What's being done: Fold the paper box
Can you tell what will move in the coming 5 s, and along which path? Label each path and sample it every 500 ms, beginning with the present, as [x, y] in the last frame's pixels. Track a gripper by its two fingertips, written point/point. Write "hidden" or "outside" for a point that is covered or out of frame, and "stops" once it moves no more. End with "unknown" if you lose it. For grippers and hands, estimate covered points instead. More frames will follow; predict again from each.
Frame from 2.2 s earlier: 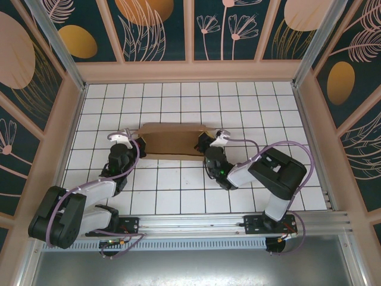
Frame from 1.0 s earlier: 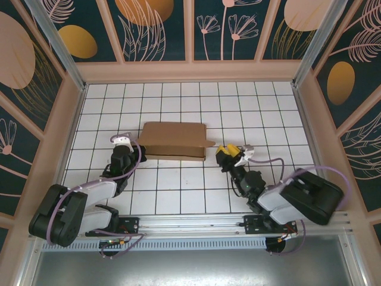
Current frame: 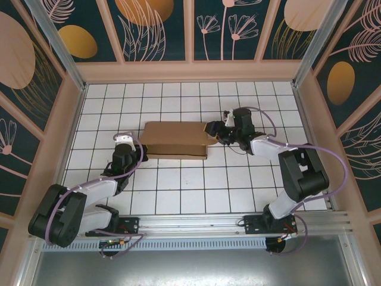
brown cardboard box: [176, 141] [179, 136] [180, 133] [180, 133] [180, 133] [180, 133] [179, 133] [179, 133] [178, 132] [179, 132] [183, 137]
robot's left gripper: [143, 143]/[143, 143] [142, 147]/[148, 145] [137, 151]/[143, 148] [133, 120]/[144, 117] [140, 128]/[150, 126] [143, 128]/[152, 126] [148, 133]/[155, 132] [148, 131]/[153, 130] [137, 111]/[147, 110] [150, 147]/[157, 143] [152, 146]/[159, 141]
robot's right gripper: [204, 129]/[210, 134] [201, 135]/[206, 138] [205, 133]/[212, 135] [219, 119]/[225, 120] [208, 130]/[223, 135] [207, 135]/[218, 139] [207, 138]/[214, 139] [204, 138]/[213, 140] [206, 121]/[220, 122] [189, 117]/[203, 115] [197, 128]/[211, 126]

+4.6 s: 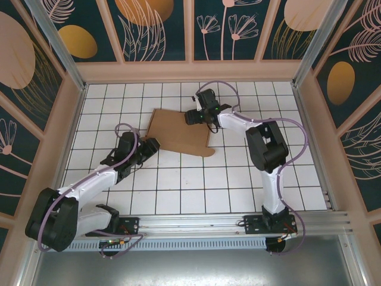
brown cardboard box: [179, 132] [184, 138] [183, 140] [183, 143] [182, 143] [182, 143] [182, 145] [181, 148] [180, 149] [175, 150] [170, 150]
robot's left gripper: [151, 148]/[157, 143] [154, 145]/[160, 140] [156, 123]/[164, 119] [157, 142]/[166, 134] [159, 146]/[167, 139] [164, 145]/[168, 140] [165, 146]/[169, 143] [162, 150]/[165, 147] [163, 150]/[165, 147] [156, 147]/[162, 142] [126, 116]/[140, 116]
robot's right gripper: [189, 118]/[202, 115] [199, 132]/[213, 130] [202, 143]/[215, 143] [197, 139]/[209, 139] [195, 138]/[206, 138] [191, 138]/[199, 138] [196, 141]/[208, 142] [196, 142]/[207, 145] [190, 142]/[198, 146] [192, 148]/[196, 151] [195, 135]/[199, 138]

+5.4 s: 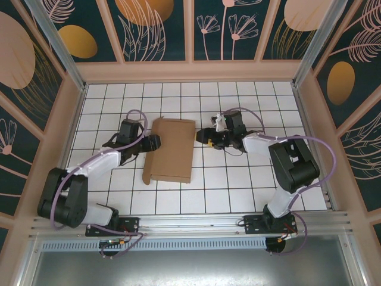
brown cardboard box: [170, 150] [176, 148] [175, 146] [175, 146] [175, 145] [177, 141] [178, 138] [172, 141] [172, 143] [171, 147] [168, 144]
robot's left gripper: [146, 142]/[158, 140] [158, 142]/[162, 141] [158, 141]/[160, 140] [158, 141]/[159, 140] [159, 140]/[159, 140] [155, 142]/[159, 139] [127, 118]/[141, 121] [135, 123]/[144, 143] [151, 125]/[152, 144] [153, 130]/[151, 148] [149, 133]/[150, 144]
robot's right gripper: [195, 139]/[204, 142] [190, 144]/[199, 148] [187, 142]/[197, 147] [184, 140]/[197, 146] [180, 138]/[193, 145] [186, 140]/[190, 145] [191, 133]/[193, 137] [186, 134]/[186, 138] [186, 137]/[185, 141] [185, 141]/[185, 145] [184, 135]/[184, 138]

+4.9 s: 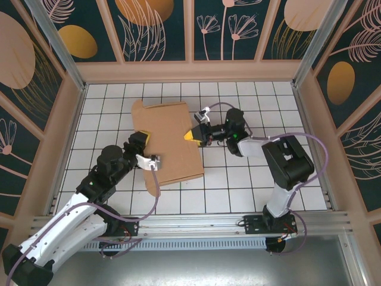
brown cardboard box: [168, 144] [167, 143] [178, 151] [184, 158] [186, 159] [191, 155] [192, 159] stops
robot's left gripper: [150, 135]/[151, 145] [149, 134]/[150, 145] [158, 142]/[159, 151] [169, 150]/[169, 161] [173, 154]/[172, 167] [177, 144]/[178, 160] [176, 139]/[180, 159] [172, 129]/[181, 152] [173, 105]/[185, 113] [187, 124]/[188, 124] [182, 133]/[183, 133]
robot's right gripper: [185, 137]/[185, 141] [183, 136]/[184, 140] [188, 131]/[191, 138] [186, 145]/[188, 151] [184, 150]/[188, 154] [184, 149]/[188, 152] [187, 147]/[192, 151] [194, 135]/[202, 138] [210, 118]/[211, 118] [212, 126]/[212, 126] [197, 138]/[213, 133]

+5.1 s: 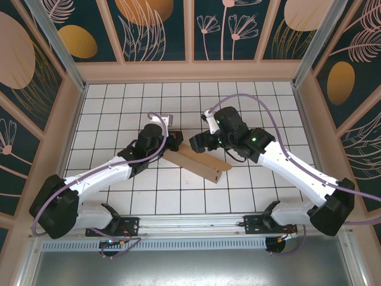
brown cardboard box: [193, 160] [193, 160] [190, 155] [185, 148] [183, 145] stops
robot's left gripper: [182, 133]/[182, 133] [183, 130]/[183, 130] [178, 129]/[178, 129] [160, 122]/[161, 122] [164, 123]/[165, 122] stops
robot's right gripper: [193, 141]/[209, 133] [186, 158]/[196, 143] [186, 152]/[188, 146] [180, 143]/[181, 136] [181, 143]/[181, 133] [187, 133]/[192, 120] [217, 112]/[218, 112] [223, 125]/[223, 125] [218, 132]/[218, 132] [213, 136]/[214, 136] [213, 112]/[220, 113]

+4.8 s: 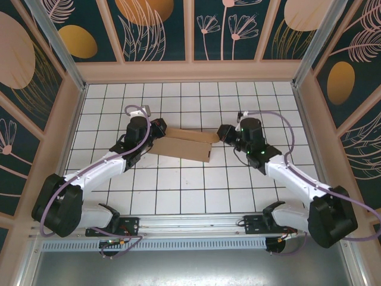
robot's left gripper: [164, 121]/[164, 121] [165, 122]/[165, 122] [165, 122]/[165, 122] [164, 122]/[168, 120] [140, 118]/[144, 116] [139, 128]/[142, 126] [138, 130]/[141, 127] [129, 127]/[139, 120] [132, 126]/[144, 121] [139, 131]/[148, 126] [142, 131]/[146, 125]
robot's right gripper: [219, 129]/[220, 129] [190, 123]/[199, 121] [184, 127]/[193, 124] [184, 131]/[191, 129] [184, 132]/[191, 129] [184, 132]/[191, 130] [183, 132]/[191, 129] [184, 131]/[199, 125] [202, 131]/[216, 129] [207, 138]/[216, 142] [206, 130]/[214, 134]

